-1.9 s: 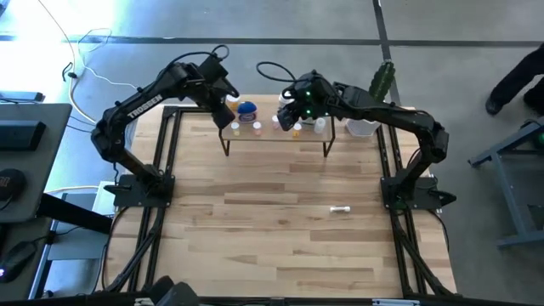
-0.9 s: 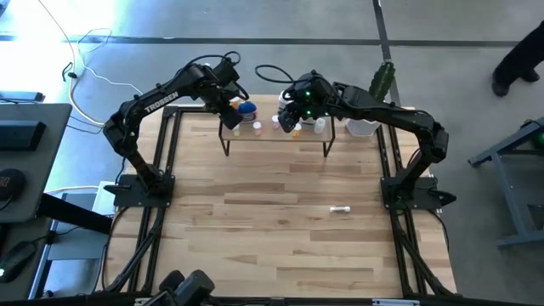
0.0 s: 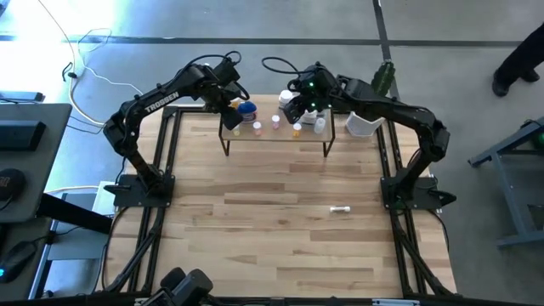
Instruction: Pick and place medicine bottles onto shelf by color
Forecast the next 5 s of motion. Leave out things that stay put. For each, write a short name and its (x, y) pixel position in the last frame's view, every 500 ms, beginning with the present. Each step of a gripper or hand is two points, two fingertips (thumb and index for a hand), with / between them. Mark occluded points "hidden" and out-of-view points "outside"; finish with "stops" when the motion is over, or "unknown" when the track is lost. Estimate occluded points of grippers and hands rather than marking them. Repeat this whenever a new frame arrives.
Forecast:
robot's left gripper: (227, 112)/(233, 119) (225, 107)/(231, 115) (215, 89)/(222, 98) (214, 88)/(220, 97) (215, 112)/(220, 122) (230, 132)/(232, 143) (232, 146)/(233, 157) (233, 155)/(233, 167) stops
robot's right gripper: (286, 106)/(293, 101) (290, 104)/(297, 100) (293, 103)/(300, 100) (300, 116)/(307, 113) (305, 143)/(313, 140) (322, 167)/(331, 166) (321, 190)/(331, 189) (324, 207)/(333, 203) (332, 204)/(338, 197) (337, 215)/(338, 206) (336, 216)/(336, 208)

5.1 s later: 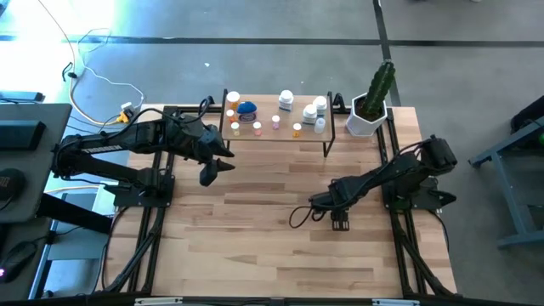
white tube bottle: hidden (338, 210) (329, 219) (293, 214) (271, 196) (260, 167) (254, 148) stops
robot's left gripper: (234, 157)/(235, 168) (234, 153)/(235, 163) (234, 155)/(235, 166) (231, 152)/(230, 164) (231, 152)/(230, 164) (236, 151)/(235, 162) (243, 140)/(241, 150) (253, 139)/(251, 149) (263, 142)/(261, 152) (262, 146)/(261, 150) (261, 150)/(260, 155)
robot's right gripper: (336, 214)/(336, 206) (331, 212)/(332, 210) (326, 219)/(326, 218) (290, 219)/(291, 218) (266, 193)/(267, 191) (256, 165)/(257, 163) (252, 144)/(253, 142) stops

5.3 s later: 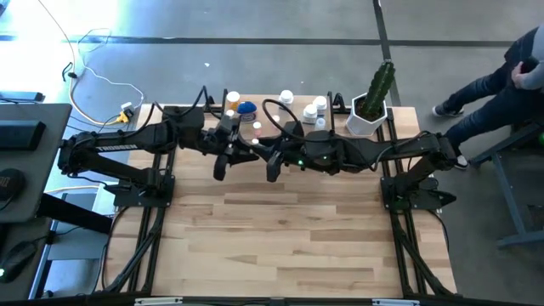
white tube bottle: (253, 147) (247, 162) (242, 175) (239, 183) (241, 192) (242, 202) (245, 207) (248, 207) (251, 206) stops
human hand: (521, 63)/(515, 75) (523, 66)/(516, 76) (528, 48)/(519, 59) (518, 47)/(512, 54) (508, 59)/(502, 65) (498, 70)/(493, 76) (492, 77)/(487, 82) outside outside outside outside
robot's left gripper: (260, 154)/(260, 158) (256, 163)/(255, 167) (248, 177)/(247, 181) (244, 184)/(243, 189) (241, 194)/(240, 199) (242, 205)/(241, 209) (247, 212)/(246, 217) (255, 210)/(254, 215) (256, 208)/(255, 213) stops
robot's right gripper: (252, 145)/(256, 140) (254, 150)/(259, 143) (260, 163)/(264, 157) (271, 171)/(274, 166) (272, 171)/(275, 167) (259, 187)/(261, 182) (255, 205)/(255, 196) (255, 209)/(255, 200) (256, 208)/(256, 203) stops

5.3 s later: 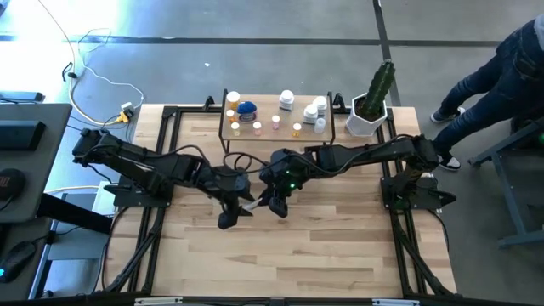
white tube bottle: (252, 205) (260, 192) (265, 172) (261, 137) (262, 109) (256, 106) (241, 116) (233, 118) stops
human hand: outside outside (526, 88)/(518, 104) outside outside (530, 55)/(532, 68) outside outside outside outside outside
robot's left gripper: (254, 202)/(253, 215) (250, 193)/(249, 206) (250, 170)/(249, 184) (251, 137)/(250, 151) (242, 108)/(241, 125) (224, 93)/(217, 109) (234, 106)/(225, 121) (234, 108)/(224, 124) (234, 109)/(225, 125) (233, 112)/(229, 122) (233, 114)/(230, 120)
robot's right gripper: (259, 204)/(259, 202) (264, 194)/(265, 191) (270, 177)/(271, 174) (269, 140)/(270, 137) (270, 115)/(271, 112) (269, 110)/(270, 106) (248, 125)/(249, 121) (243, 127)/(244, 123) (239, 124)/(240, 120) stops

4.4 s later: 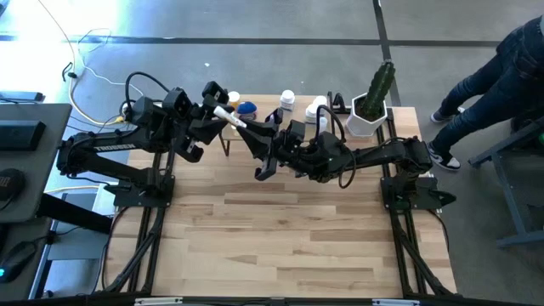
white tube bottle: (230, 117) (230, 118) (231, 119) (235, 120) (240, 122) (246, 128) (256, 129) (274, 130) (281, 130) (282, 129) (277, 134)
robot's left gripper: (233, 111)/(228, 123) (233, 114)/(230, 120) (237, 118)/(235, 123) (241, 114)/(239, 120) (247, 118)/(246, 124) (256, 124)/(255, 129) (259, 127)/(259, 132) (281, 128)/(281, 132) (288, 128)/(289, 132) (289, 125)/(290, 129) (282, 133)/(283, 136)
robot's right gripper: (239, 123)/(240, 120) (239, 124)/(240, 120) (236, 126)/(238, 120) (242, 123)/(246, 110) (251, 117)/(257, 104) (286, 104)/(292, 90) (328, 93)/(333, 79) (338, 95)/(342, 80) (342, 95)/(347, 80) (341, 96)/(346, 81) (339, 99)/(344, 84)

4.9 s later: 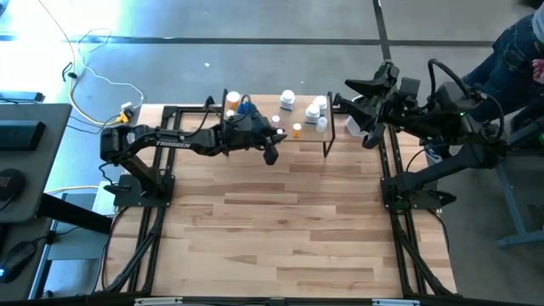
human hand: (533, 61)/(535, 77) (533, 61)/(535, 78) (533, 63)/(535, 79) (534, 65)/(537, 80) (530, 67)/(532, 81) (523, 71)/(526, 86) (514, 70)/(519, 84) (500, 60)/(506, 72) (484, 47)/(492, 56) (482, 47)/(491, 56) (479, 47)/(490, 56)
robot's left gripper: (285, 131)/(287, 134) (279, 131)/(281, 135) (279, 127)/(280, 131) (281, 127)/(283, 131) (284, 129)/(286, 133) (284, 125)/(286, 129) (283, 125)/(285, 129) (281, 122)/(285, 129) (284, 118)/(289, 125) (281, 106)/(286, 113) (262, 110)/(266, 119)

